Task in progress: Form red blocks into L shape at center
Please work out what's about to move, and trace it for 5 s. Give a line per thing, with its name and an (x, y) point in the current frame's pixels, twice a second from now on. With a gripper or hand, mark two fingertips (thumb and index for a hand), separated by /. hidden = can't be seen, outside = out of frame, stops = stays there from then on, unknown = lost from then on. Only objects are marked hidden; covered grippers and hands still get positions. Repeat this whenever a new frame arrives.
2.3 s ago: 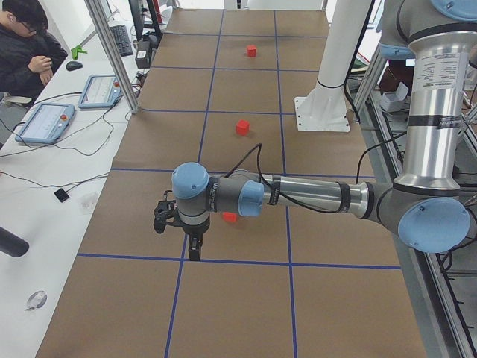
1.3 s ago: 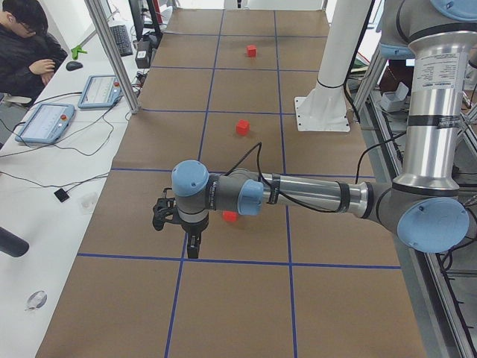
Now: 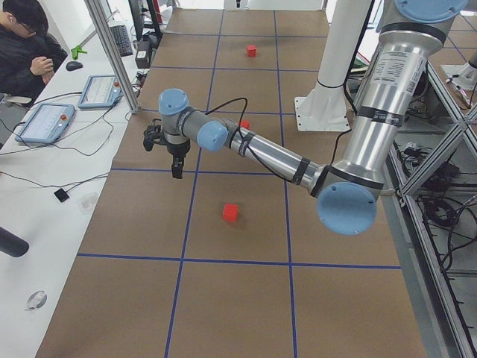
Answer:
red cube: (242, 128) (242, 128) (242, 128) (242, 128) (242, 128) (243, 128) (244, 128) (242, 122) (239, 116) (225, 108) (219, 106)
robot's left gripper: (180, 177)/(183, 157) (204, 132)/(204, 117) (221, 116)/(228, 104) (232, 121)/(241, 110) (233, 127)/(242, 116) (235, 130)/(244, 119) (242, 131)/(250, 120) (244, 130)/(249, 123) (241, 121)/(244, 114) (224, 112)/(227, 105) (219, 111)/(221, 104)

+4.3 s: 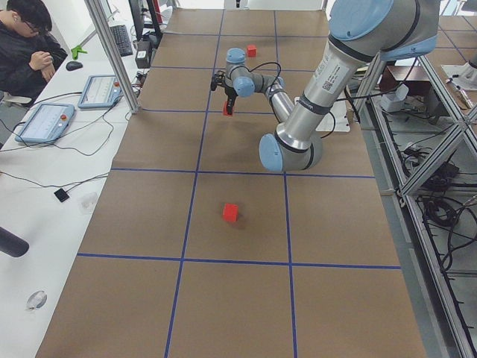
red cube: (228, 109) (221, 107) (215, 105) stops
robot's left gripper: (230, 114)/(232, 107) (221, 111)/(223, 104) (217, 110)/(219, 103) (216, 111)/(218, 105) (216, 112)/(217, 106) (215, 112)/(217, 106) (216, 112)/(218, 106) (217, 113)/(219, 106) (216, 113)/(219, 102) (209, 102)/(211, 89) (202, 108)/(203, 94)

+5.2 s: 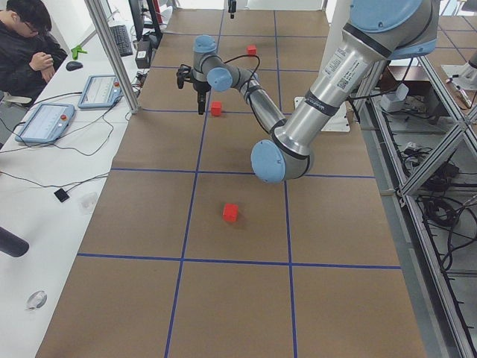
robot's left gripper: (201, 114)/(201, 99) (201, 122)/(200, 107) (201, 126)/(201, 111) stops
robot's right gripper: (233, 18)/(231, 12) (239, 34)/(237, 28) (246, 43)/(244, 35) (252, 48)/(250, 41) (256, 53)/(254, 45) (257, 54)/(255, 47) (255, 54)/(252, 47) (255, 52)/(252, 45) (256, 54)/(254, 47) stops

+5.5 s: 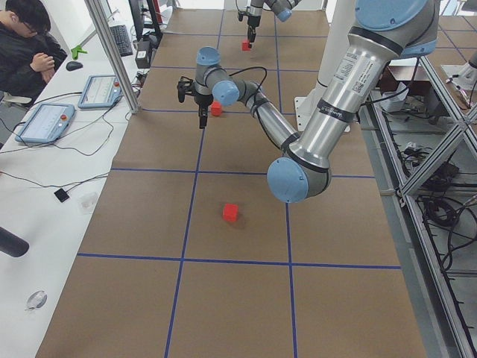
red cube: (246, 46) (233, 55) (236, 74) hidden hidden hidden hidden hidden hidden hidden hidden
robot's left gripper: (202, 128)/(201, 113) (198, 135)/(200, 119) (195, 138)/(197, 122) (194, 148)/(198, 132) (194, 151)/(199, 135) stops
robot's right gripper: (250, 48)/(249, 45) (237, 56)/(236, 53) (244, 81)/(241, 76) (249, 101)/(248, 95) (242, 110)/(242, 103) (234, 111)/(234, 105) (230, 110)/(230, 104) stops

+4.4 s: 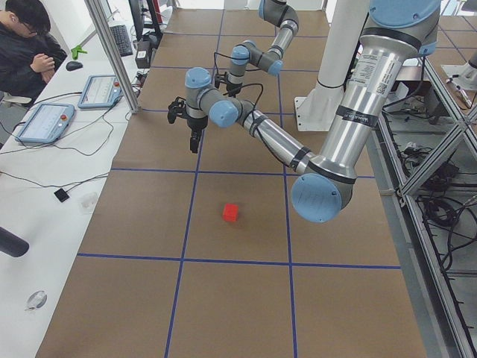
robot's left gripper: (195, 152)/(199, 136) (195, 152)/(199, 136) (195, 152)/(199, 136) (195, 152)/(199, 136) (195, 152)/(199, 136) (195, 152)/(199, 136) (195, 152)/(199, 136) (195, 152)/(199, 136) (199, 160)/(203, 143) (214, 188)/(217, 170) (222, 210)/(225, 190)
robot's right gripper: (230, 112)/(230, 106) (229, 112)/(229, 106) (229, 112)/(229, 106) (229, 112)/(229, 106) (228, 112)/(228, 105) (227, 111)/(227, 105) (227, 111)/(227, 103) (223, 108)/(223, 99) (215, 92)/(217, 83) (213, 84)/(214, 75) (212, 81)/(214, 73)

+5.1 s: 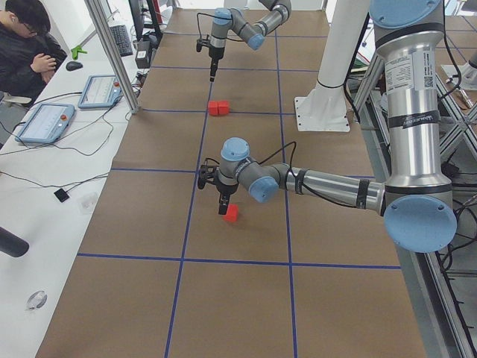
red cube: (230, 213) (230, 213) (230, 213) (230, 213) (231, 213) (231, 211) (229, 206) (213, 187) (197, 168) (195, 140) (198, 132)
hand on the left: (52, 58)/(55, 63) (52, 58)/(55, 63) (53, 59)/(56, 64) (53, 60)/(57, 66) (54, 60)/(57, 65) (51, 62)/(54, 68) (49, 64)/(52, 71) (47, 73)/(48, 79) (45, 81)/(43, 87) stops
robot's left gripper: (221, 213)/(224, 193) (221, 217)/(223, 198) (224, 217)/(227, 198) (226, 219)/(228, 200) (224, 221)/(227, 203) (224, 219)/(226, 204) (223, 213)/(224, 202) (205, 202)/(205, 191) (191, 175)/(189, 167) (196, 147)/(188, 141) (202, 138)/(191, 136)
robot's right gripper: (212, 81)/(214, 73) (212, 81)/(213, 72) (211, 80)/(213, 72) (211, 80)/(213, 72) (211, 80)/(212, 72) (211, 80)/(213, 72) (211, 80)/(213, 72) (210, 79)/(212, 71) (210, 78)/(212, 70) (209, 67)/(211, 60) (208, 61)/(210, 54)

